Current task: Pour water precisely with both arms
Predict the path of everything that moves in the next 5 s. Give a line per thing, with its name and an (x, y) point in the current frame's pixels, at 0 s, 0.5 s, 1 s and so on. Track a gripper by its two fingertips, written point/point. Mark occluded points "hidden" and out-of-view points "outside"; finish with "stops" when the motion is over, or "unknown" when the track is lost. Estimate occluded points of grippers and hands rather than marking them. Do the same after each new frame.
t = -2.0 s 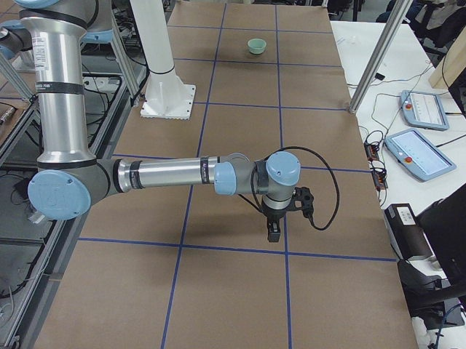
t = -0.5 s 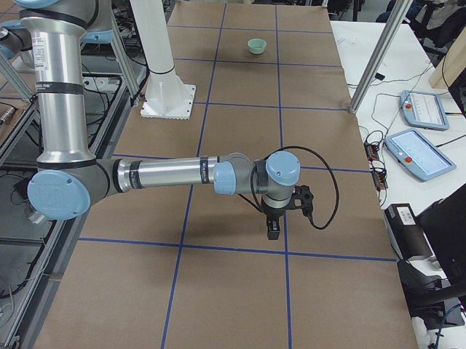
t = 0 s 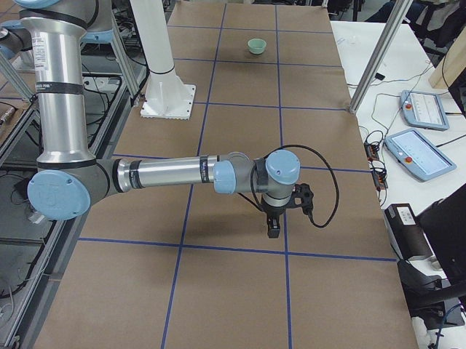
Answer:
pale green bowl: (257, 46) (257, 46) (257, 46) (257, 46) (256, 46) (255, 47) (256, 45) (262, 37) (267, 37) (267, 58) (267, 80)
robot's left gripper: outside (265, 12)/(266, 18) (260, 28)/(261, 35) (257, 35)/(257, 41) (254, 39)/(254, 45) (254, 42)/(254, 46) (253, 44)/(253, 44) (258, 34)/(258, 34) (261, 39)/(261, 39) (254, 74)/(255, 74) (260, 90)/(260, 90)

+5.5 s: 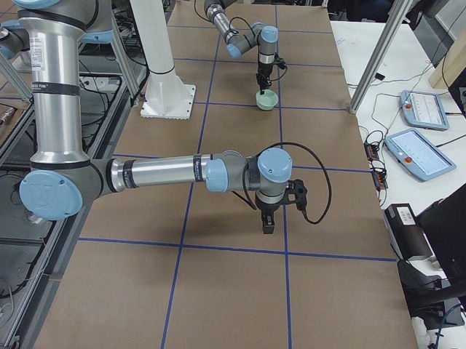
robot's left gripper: (261, 95)/(262, 96) (261, 92)/(266, 96) (267, 76)/(275, 82) (266, 71)/(275, 77) (265, 68)/(273, 74) stops
robot's right gripper: (264, 204)/(266, 229) (266, 201)/(269, 225) (283, 180)/(290, 203) (270, 158)/(274, 179) (251, 134)/(251, 151) (241, 126)/(236, 142) (227, 129)/(222, 142) (219, 134)/(214, 147) (218, 145)/(213, 160) (220, 157)/(216, 173) (222, 164)/(219, 178)

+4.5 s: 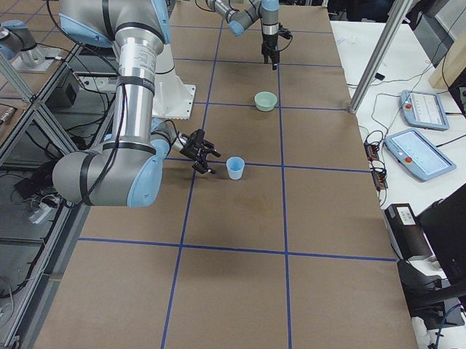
light blue cup: (235, 168) (235, 168) (235, 168) (235, 168) (235, 168) (238, 167) (243, 166) (250, 162) (267, 146) (275, 129) (275, 111)
robot's left gripper: (266, 65)/(273, 71) (266, 66)/(273, 71) (266, 66)/(273, 72) (266, 66)/(273, 72) (266, 66)/(273, 72) (266, 66)/(273, 72) (266, 66)/(273, 72) (266, 66)/(273, 72) (266, 65)/(273, 71) (269, 59)/(274, 66) (274, 48)/(277, 55)
robot's right gripper: (220, 157)/(216, 173) (222, 164)/(219, 178) (225, 167)/(222, 181) (230, 166)/(226, 180) (235, 163)/(231, 177) (238, 167)/(236, 182) (242, 169)/(240, 183) (253, 163)/(252, 174) (268, 152)/(269, 163) (280, 120)/(285, 130) (278, 101)/(286, 110)

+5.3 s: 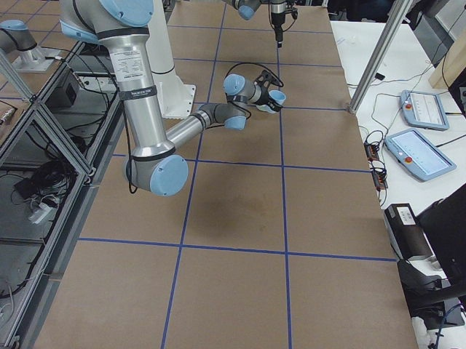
light blue cup: (275, 100) (267, 99) (259, 98) (252, 97) (251, 98) (249, 98) (251, 95) (252, 93) (253, 93) (255, 93) (258, 92)
robot's left gripper: (277, 41)/(279, 47) (281, 31)/(281, 38) (283, 29)/(283, 36) stops
robot's right gripper: (270, 99)/(279, 107) (259, 92)/(267, 100) (252, 94)/(261, 102) (249, 95)/(258, 102) (248, 97)/(256, 103) (247, 98)/(255, 104) (249, 95)/(257, 100) (250, 95)/(258, 100) (250, 96)/(258, 101) (251, 94)/(259, 98) (255, 92)/(263, 97)

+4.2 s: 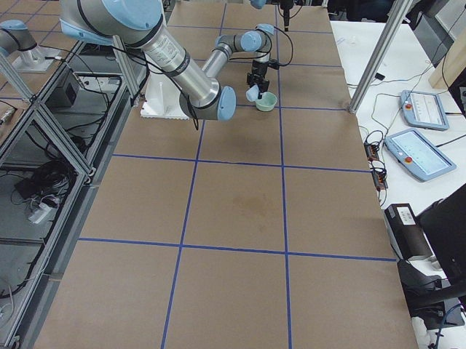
light blue cup: (253, 93) (256, 92) (259, 91) (268, 90) (271, 104) (267, 138) (262, 172) (258, 193) (253, 211) (251, 214) (249, 216)
robot's right gripper: (250, 96)/(258, 100) (253, 90)/(261, 95) (257, 91)/(265, 97) (267, 85)/(273, 92) (273, 97)/(274, 107) (270, 134)/(267, 145) (269, 174)/(262, 185) (267, 206)/(259, 218) (261, 210)/(254, 222) (258, 212)/(251, 224) (257, 215)/(250, 228)

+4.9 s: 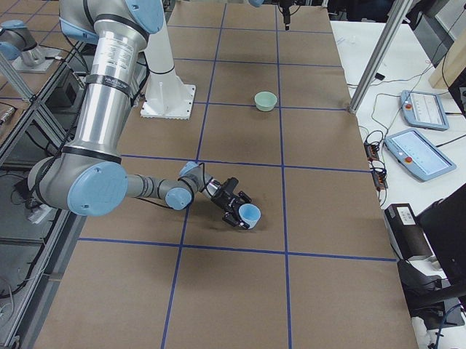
robot's left gripper: (284, 25)/(286, 32) (284, 25)/(286, 31) (284, 25)/(286, 31) (284, 25)/(286, 31) (284, 25)/(285, 32) (282, 34)/(285, 40) (277, 51)/(281, 56) (269, 73)/(273, 80) (263, 85)/(267, 93) (263, 92)/(267, 100) (265, 97)/(266, 99)
robot's right gripper: (257, 215)/(250, 227) (256, 212)/(248, 228) (254, 212)/(246, 229) (251, 207)/(244, 224) (250, 198)/(243, 215) (259, 185)/(255, 201) (284, 191)/(285, 207) (295, 207)/(300, 227) (300, 213)/(309, 236) stops

